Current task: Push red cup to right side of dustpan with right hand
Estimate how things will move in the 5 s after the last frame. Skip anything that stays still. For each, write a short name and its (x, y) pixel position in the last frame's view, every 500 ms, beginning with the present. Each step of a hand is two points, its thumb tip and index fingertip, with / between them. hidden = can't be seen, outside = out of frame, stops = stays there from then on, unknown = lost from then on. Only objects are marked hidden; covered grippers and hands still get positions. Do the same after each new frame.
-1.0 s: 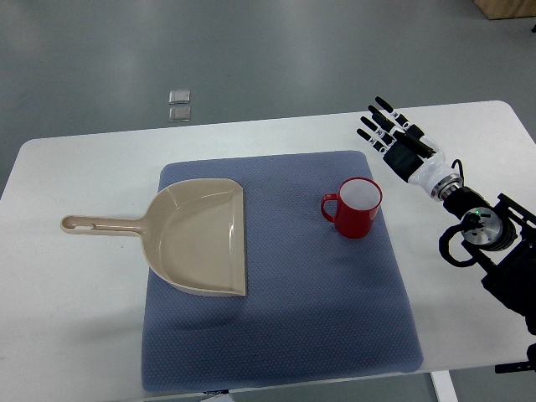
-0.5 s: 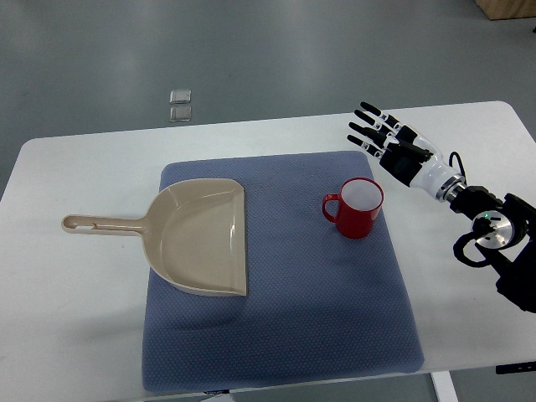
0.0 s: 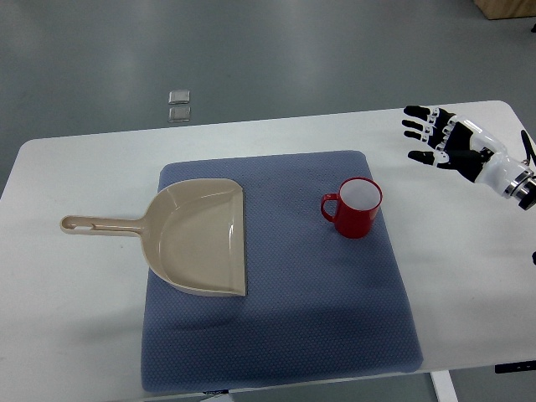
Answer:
red cup: (355, 208) (355, 208) (355, 208) (355, 208) (349, 210) (327, 215) (306, 220) (291, 226) (276, 232) (269, 235) (267, 237)
right robot hand: (410, 155)/(405, 110) (394, 186)/(388, 140) (379, 216)/(370, 171) (362, 221)/(355, 175) (341, 224)/(335, 177) (313, 227)/(308, 180) (291, 233)/(286, 185) (276, 239)/(270, 190) (261, 245)/(255, 195) (254, 249)/(248, 198) (250, 240)/(242, 186)

